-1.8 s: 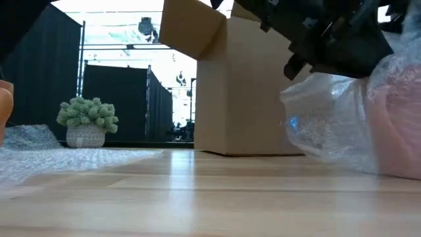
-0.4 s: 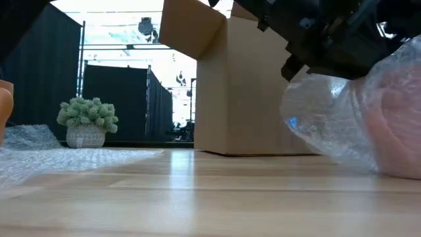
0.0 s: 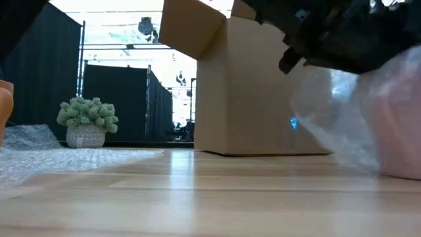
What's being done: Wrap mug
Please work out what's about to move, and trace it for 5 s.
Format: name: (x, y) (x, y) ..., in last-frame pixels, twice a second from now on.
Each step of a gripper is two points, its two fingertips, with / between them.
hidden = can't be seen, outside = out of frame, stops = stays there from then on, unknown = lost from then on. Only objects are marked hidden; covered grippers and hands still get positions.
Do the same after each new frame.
clear bubble wrap sheet: (374, 113) (374, 115) (374, 114) (386, 112) (391, 111) (391, 112) stops
left gripper: (378, 74)/(398, 65) (347, 61)/(355, 55) (304, 79)/(311, 74) (350, 75)/(360, 67) (378, 62)/(391, 52) (386, 58)/(400, 48) (388, 66)/(403, 57) (391, 73)/(405, 65) (395, 76)/(409, 69) stops
right gripper: (368, 71)/(388, 69) (360, 70)/(382, 71) (363, 67)/(384, 70) (372, 66)/(392, 66) (377, 65)/(399, 62) (382, 65)/(404, 61) (388, 67)/(408, 63) (394, 68)/(412, 64) (398, 71)/(414, 67) (396, 71)/(413, 67) (385, 70)/(405, 66)

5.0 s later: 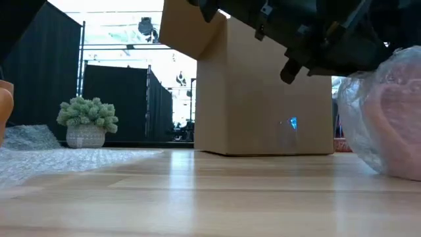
pink mug: (403, 120) (401, 120) (403, 120) (403, 120) (405, 120) (411, 120) (417, 120) stops
left gripper: (393, 78)/(408, 70) (392, 75)/(407, 68) (393, 74)/(408, 66) (392, 75)/(406, 67) (383, 77)/(397, 69) (367, 75)/(381, 67) (351, 73)/(365, 66) (361, 69)/(375, 61) (378, 65)/(391, 57) (392, 55)/(405, 46) (398, 43)/(411, 33)
right gripper: (385, 70)/(405, 66) (385, 71)/(405, 66) (387, 71)/(406, 67) (382, 71)/(400, 67) (375, 71)/(394, 68) (382, 73)/(401, 72) (390, 75)/(408, 75) (369, 77)/(397, 96) (341, 79)/(381, 122) (324, 69)/(368, 122) (350, 44)/(380, 71)

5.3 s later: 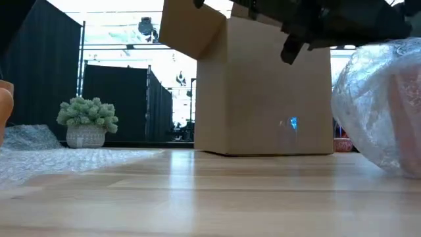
pink mug: (416, 120) (414, 122) (416, 122) (416, 122) (416, 122) (417, 122) (417, 122) (417, 122) (414, 123) (406, 124) (402, 125)
clear bubble wrap sheet: (390, 107) (396, 116) (399, 117) (401, 117) (401, 116) (401, 114) (401, 113) (401, 113) (395, 114) (381, 117) (374, 117)
left gripper: (398, 40)/(412, 30) (380, 74)/(392, 65) (377, 75)/(388, 66) (374, 76)/(385, 68) (373, 76)/(385, 68) (372, 76)/(384, 66) (371, 76)/(383, 65) (370, 77)/(382, 66) (371, 77)/(383, 66) (375, 78)/(387, 66) (375, 78)/(388, 66)
right gripper: (388, 33)/(408, 30) (362, 67)/(378, 66) (348, 74)/(387, 102) (336, 80)/(394, 133) (339, 81)/(392, 133) (353, 75)/(380, 113) (369, 44)/(382, 62) outside outside outside outside

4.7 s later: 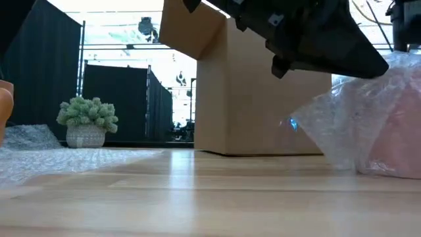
pink mug: (403, 125) (401, 125) (400, 124) (397, 123) (394, 122) (390, 120) (389, 115) (383, 117) (389, 120) (394, 122) (396, 122)
clear bubble wrap sheet: (375, 118) (374, 116) (373, 114) (371, 113) (368, 111) (365, 109) (364, 101) (369, 96) (369, 106) (370, 114) (372, 114)
left gripper: (376, 78)/(389, 67) (374, 79)/(387, 66) (371, 80)/(386, 66) (368, 80)/(384, 66) (365, 80)/(381, 65) (362, 75)/(378, 61) (362, 55)/(377, 46) (364, 61)/(383, 46) (357, 71)/(379, 56) (353, 79)/(377, 65) (357, 80)/(380, 66)
right gripper: outside outside outside outside (368, 41)/(395, 50) (365, 35)/(391, 48) (373, 12)/(402, 33) (374, 44)/(399, 39) (368, 49)/(393, 51) (363, 52)/(388, 61) (362, 46)/(388, 61)

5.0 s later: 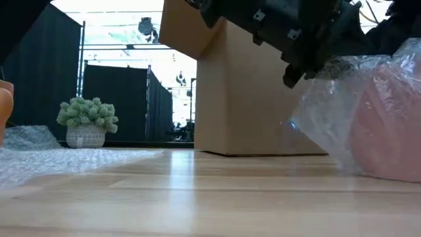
left gripper: (357, 80)/(380, 66) (357, 80)/(380, 66) (360, 80)/(382, 66) (362, 82)/(383, 67) (363, 81)/(384, 67) (363, 80)/(382, 67) (354, 81)/(374, 67) (350, 81)/(370, 68) (350, 81)/(369, 67) stops
right gripper: (362, 46)/(388, 61) (363, 47)/(388, 61) (360, 50)/(385, 58) (360, 43)/(383, 59) (358, 52)/(380, 62) (355, 59)/(378, 65) (352, 59)/(375, 65) (352, 58)/(375, 65) (352, 57)/(375, 64) (352, 50)/(376, 60) (355, 43)/(379, 60)

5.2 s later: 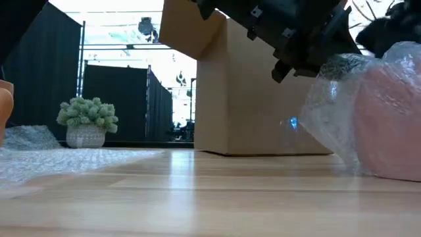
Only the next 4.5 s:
left gripper: (349, 79)/(367, 66) (349, 79)/(367, 66) (349, 79)/(367, 66) (357, 71)/(375, 58) outside outside outside outside outside outside
right gripper: (356, 41)/(380, 59) (353, 21)/(374, 57) (365, 33)/(385, 57) (366, 41)/(388, 56) outside outside outside outside outside outside

